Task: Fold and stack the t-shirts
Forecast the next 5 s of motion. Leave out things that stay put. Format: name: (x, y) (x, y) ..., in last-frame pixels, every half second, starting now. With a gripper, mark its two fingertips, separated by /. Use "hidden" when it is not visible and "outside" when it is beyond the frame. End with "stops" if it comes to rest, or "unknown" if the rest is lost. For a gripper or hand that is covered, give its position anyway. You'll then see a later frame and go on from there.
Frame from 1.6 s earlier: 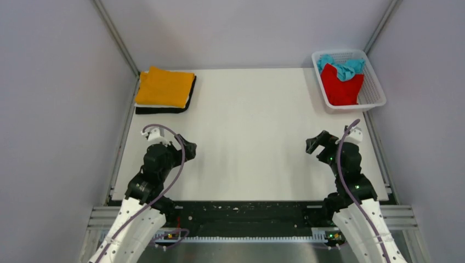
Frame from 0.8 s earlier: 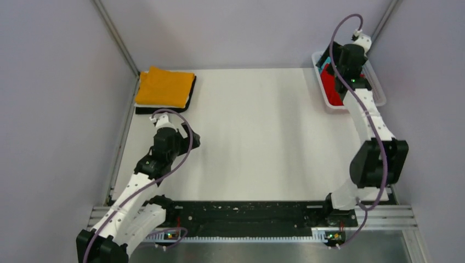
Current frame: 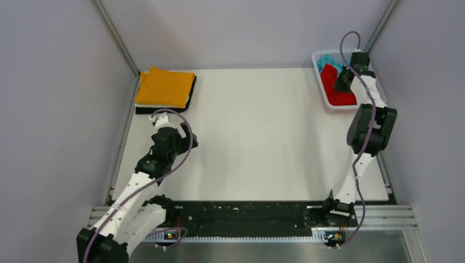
red t-shirt: (341, 87) (303, 97) (264, 106) (231, 117) (241, 135) (243, 140) (244, 140) (245, 139) (248, 136) (259, 128) (267, 129)
robot's left gripper: (176, 144)/(194, 136) (175, 143)/(193, 136) (174, 145)/(192, 137) (167, 151)/(183, 140) (184, 170)/(200, 160) (199, 180)/(207, 176) (207, 172)/(207, 172) (203, 169)/(203, 169) (193, 147)/(193, 147) (144, 120)/(144, 120) (134, 112)/(134, 112)
robot's right gripper: (335, 89)/(336, 90) (348, 47)/(348, 47) (268, 38)/(268, 38) (279, 93)/(291, 93) (289, 134)/(310, 137) (280, 159)/(298, 161) (275, 163)/(293, 164) (274, 158)/(282, 158) (282, 132)/(282, 132) (332, 69)/(332, 70) (375, 46)/(375, 47)

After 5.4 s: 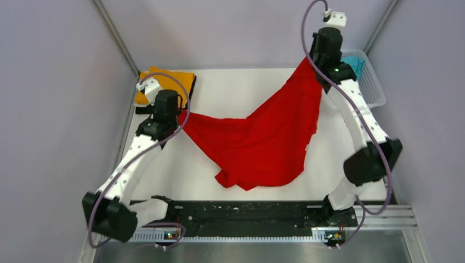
red t-shirt: (267, 138) (252, 121) (254, 120) (254, 120) (255, 121) (264, 132) (265, 141) (248, 138) (249, 140) (250, 143) (252, 144)
robot's left gripper: (168, 108)/(168, 108) (179, 111)/(179, 111) (178, 129)/(178, 129) (178, 132)/(178, 132) (169, 120)/(169, 120) (118, 83)/(118, 83) (116, 92)/(116, 92) (181, 79)/(181, 79) (187, 93)/(203, 85) (205, 112)/(222, 106) (206, 135)/(223, 130)
robot's right gripper: (320, 47)/(320, 47) (282, 65)/(300, 66) (242, 164)/(256, 155) (240, 175)/(249, 170) (259, 144)/(259, 144) (337, 71)/(337, 71) (352, 52)/(353, 51) (311, 68)/(312, 68) (281, 83)/(299, 85) (269, 95)/(285, 99) (263, 86)/(277, 91)

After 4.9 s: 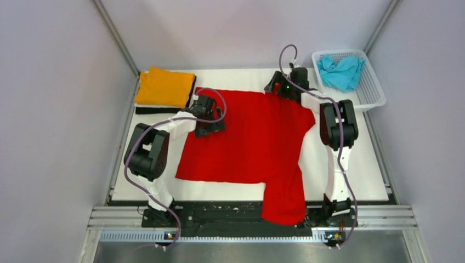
red t-shirt: (251, 145) (252, 143) (253, 141) (254, 141) (254, 141) (254, 141) (256, 144) (257, 147) (258, 147) (260, 137) (262, 131)
robot's left gripper: (206, 135)/(223, 130) (204, 136)/(222, 131) (202, 134)/(220, 128) (202, 139)/(220, 134) (201, 141)/(218, 135) (200, 141)/(218, 135) (196, 143)/(214, 137) (194, 141)/(212, 135) (206, 131)/(223, 126) (206, 121)/(222, 114) (207, 114)/(222, 106)
robot's right gripper: (264, 89)/(278, 94) (259, 62)/(273, 64) (287, 108)/(306, 114) (300, 164)/(314, 170) (298, 171)/(305, 174) (301, 173)/(301, 173) (316, 184)/(316, 184) (303, 161)/(326, 170) (290, 131)/(309, 138) (289, 107)/(306, 114) (287, 100)/(304, 105)

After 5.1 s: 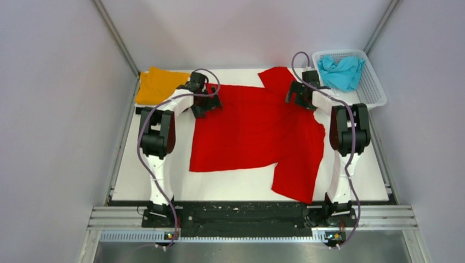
red t-shirt: (262, 131) (262, 130) (262, 130) (262, 130) (262, 130) (262, 130) (261, 132) (261, 135) (261, 134) (259, 126) (259, 120)
robot's left gripper: (206, 117)/(222, 109) (184, 151)/(201, 141) (183, 175)/(193, 168) (193, 169)/(195, 168) (194, 169)/(194, 169) (190, 169)/(190, 169) (189, 171)/(189, 171) (185, 173)/(185, 173) (184, 172)/(184, 172) (185, 155)/(185, 155) (181, 146)/(181, 146)
robot's right gripper: (287, 102)/(304, 107) (285, 123)/(306, 126) (298, 142)/(318, 149) (297, 150)/(316, 157) (293, 159)/(313, 163) (284, 188)/(302, 191) (296, 196)/(298, 196) (294, 206)/(294, 206) (292, 197)/(292, 197) (292, 151)/(292, 152) (297, 129)/(297, 129)

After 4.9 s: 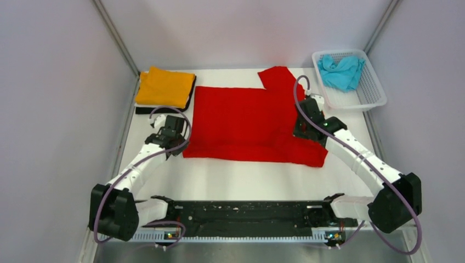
red t-shirt: (259, 121) (259, 118) (259, 118) (259, 118) (259, 120) (257, 144) (257, 148) stops
robot's left gripper: (182, 147)/(182, 147) (183, 141)/(183, 141) (176, 140)/(191, 128) (190, 136)/(205, 124) (202, 137)/(216, 126) (195, 161)/(210, 150) (194, 170)/(208, 158) (185, 142)/(202, 131) (180, 123)/(194, 116) (185, 117)/(196, 112) (192, 115)/(192, 115)
robot's right gripper: (298, 131)/(298, 131) (294, 118)/(295, 118) (282, 104)/(295, 103) (275, 122)/(294, 124) (274, 133)/(292, 136) (281, 161)/(300, 166) (282, 156)/(302, 160) (284, 131)/(304, 134) (284, 118)/(303, 122) stops

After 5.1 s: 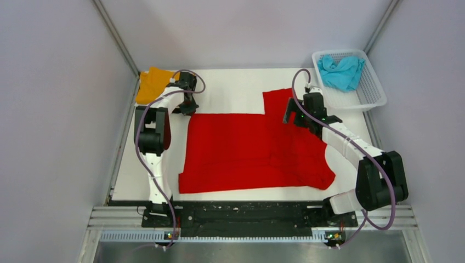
red t-shirt: (257, 149) (257, 149) (257, 149) (257, 149) (257, 149) (258, 148) (259, 155) (257, 162) stops
robot's left gripper: (192, 115)/(192, 115) (193, 118)/(193, 118) (192, 118)/(192, 118) (192, 117)/(192, 117) (192, 116)/(192, 116) (190, 114)/(190, 114) (187, 133)/(187, 133) (185, 147)/(185, 147) (182, 157)/(186, 155) (174, 150)/(190, 138) (202, 159)/(219, 152)
robot's right gripper: (285, 117)/(304, 121) (278, 90)/(296, 93) (276, 89)/(288, 90) (279, 91)/(281, 92) (279, 94)/(279, 94) (284, 80)/(285, 80) (289, 106)/(289, 106) (300, 132)/(300, 133) (300, 156)/(301, 156) (291, 173)/(309, 181) (280, 159)/(298, 167)

